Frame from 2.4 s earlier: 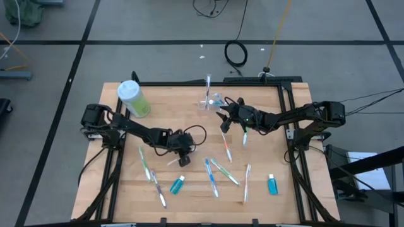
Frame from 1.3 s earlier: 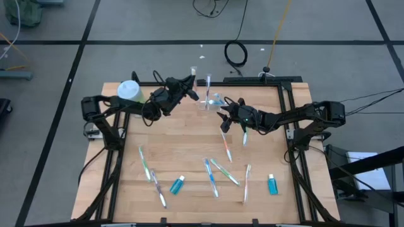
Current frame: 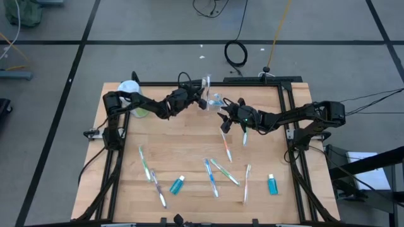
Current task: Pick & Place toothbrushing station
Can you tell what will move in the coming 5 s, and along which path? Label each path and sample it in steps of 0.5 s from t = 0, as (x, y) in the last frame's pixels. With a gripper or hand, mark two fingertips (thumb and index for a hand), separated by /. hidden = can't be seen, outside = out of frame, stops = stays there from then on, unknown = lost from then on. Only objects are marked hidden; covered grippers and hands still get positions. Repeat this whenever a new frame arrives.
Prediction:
robot's left gripper: (203, 87)/(205, 89) (200, 87)/(204, 91) (205, 95)/(209, 101) (206, 103)/(209, 109) (208, 100)/(211, 107) (210, 99)/(213, 105) (211, 98)/(214, 104) (210, 99)/(213, 105) (210, 99)/(212, 103) (210, 101)/(211, 103) (209, 103)/(209, 106)

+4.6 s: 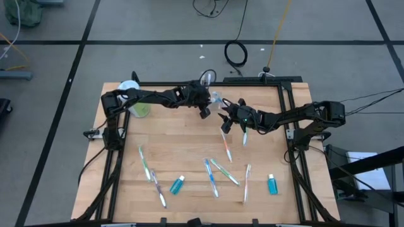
clear plastic toothbrush holder: (211, 103) (210, 103) (210, 104) (210, 107) (210, 109) (210, 112) stops
wrapped pink toothbrush: (202, 91) (200, 92) (199, 92) hidden hidden (200, 100) stops
wrapped purple toothbrush: (208, 90) (206, 91) (205, 93) (205, 95) (204, 98) (203, 100) stops
small blue mouthwash bottle: (214, 99) (213, 100) (212, 101) (213, 104) (211, 106) (210, 108) stops
robot's left gripper: (210, 102)/(210, 104) (208, 103)/(209, 106) (208, 104)/(208, 104) (209, 103)/(209, 103) (207, 107)/(207, 107) (210, 110)/(210, 110) (210, 110)/(210, 113) stops

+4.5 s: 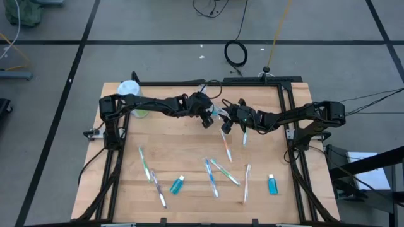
robot's left gripper: (210, 108)/(212, 113) (209, 109)/(211, 113) (208, 109)/(210, 112) (207, 104)/(209, 107) (207, 103)/(207, 107) (207, 107)/(207, 111) (209, 103)/(210, 109) (206, 101)/(207, 108) (188, 99)/(189, 105) (178, 111)/(180, 117) (178, 127)/(179, 133)
robot's right gripper: (219, 113)/(222, 109) (219, 113)/(222, 109) (219, 113)/(222, 109) (219, 113)/(222, 109) (219, 113)/(222, 109) (219, 113)/(222, 109) (219, 113)/(222, 109) (219, 113)/(222, 109) (222, 116)/(226, 111) (241, 120)/(245, 117) (246, 121)/(251, 119)

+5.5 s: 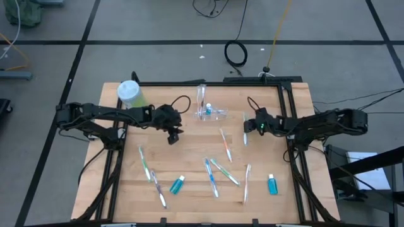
wrapped teal toothbrush: (245, 129) (244, 129) (244, 127) (235, 113) (226, 102) (221, 101) (216, 99) (219, 102) (224, 104) (220, 103) (216, 102)
human hand: outside outside outside outside outside outside outside outside (6, 84)/(6, 92) (18, 76)/(20, 84) outside
robot's right gripper: (244, 121)/(249, 120) (241, 123)/(244, 121) (239, 122)/(239, 122) (233, 110)/(233, 110) (219, 93)/(219, 93) (212, 91)/(212, 91) (214, 95)/(214, 95) (220, 98)/(220, 97) (227, 101)/(228, 100) (223, 108)/(226, 105) (214, 107)/(218, 103)

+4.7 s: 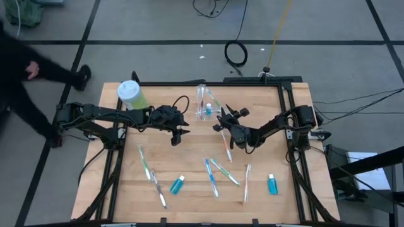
wrapped purple toothbrush: (203, 102) (203, 102) (203, 102) (203, 102) (203, 102) (203, 102) (203, 102) (203, 102) (208, 104) stops
small blue mouthwash bottle: (208, 110) (208, 110) (208, 110) (208, 110) (208, 110) (208, 110) (208, 110) (209, 110) (214, 113) stops
wrapped teal toothbrush: (216, 102) (216, 102) (216, 102) (216, 102) (217, 99) (222, 95) (223, 99) (222, 104) (223, 109) stops
robot's left gripper: (189, 126)/(190, 132) (192, 123)/(193, 129) (193, 123)/(193, 129) (193, 123)/(193, 129) (192, 123)/(193, 129) (192, 124)/(192, 130) (192, 123)/(193, 129) (192, 123)/(193, 129) (192, 123)/(193, 130) (191, 124)/(192, 130) (171, 147)/(173, 152)
robot's right gripper: (222, 107)/(226, 105) (216, 102)/(219, 98) (213, 102)/(216, 97) (209, 96)/(213, 92) (211, 95)/(211, 95) (219, 88)/(219, 88) (221, 92)/(221, 92) (220, 99)/(220, 99) (221, 105)/(221, 105) (222, 104)/(224, 102) (231, 107)/(233, 103)

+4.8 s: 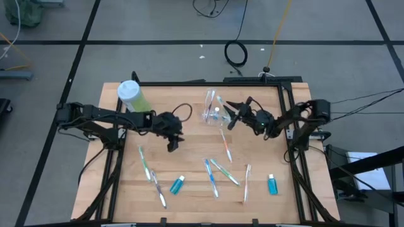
wrapped green toothbrush: (145, 164) (145, 164) (145, 164) (148, 159) (152, 153) (162, 141) (192, 110) (203, 105) (204, 108) stops
robot's left gripper: (183, 135)/(184, 141) (148, 163)/(152, 167) (137, 155)/(144, 156) (136, 153)/(142, 155) (144, 150)/(147, 151) (169, 137)/(169, 137) (194, 98)/(194, 98) (204, 101)/(205, 101) (204, 104)/(204, 104) (208, 106)/(211, 108) (200, 108)/(204, 113)
robot's right gripper: (224, 105)/(227, 102) (241, 108)/(243, 105) (243, 107)/(245, 104) (243, 107)/(245, 104) (243, 108)/(245, 104) (241, 110)/(243, 107) stops

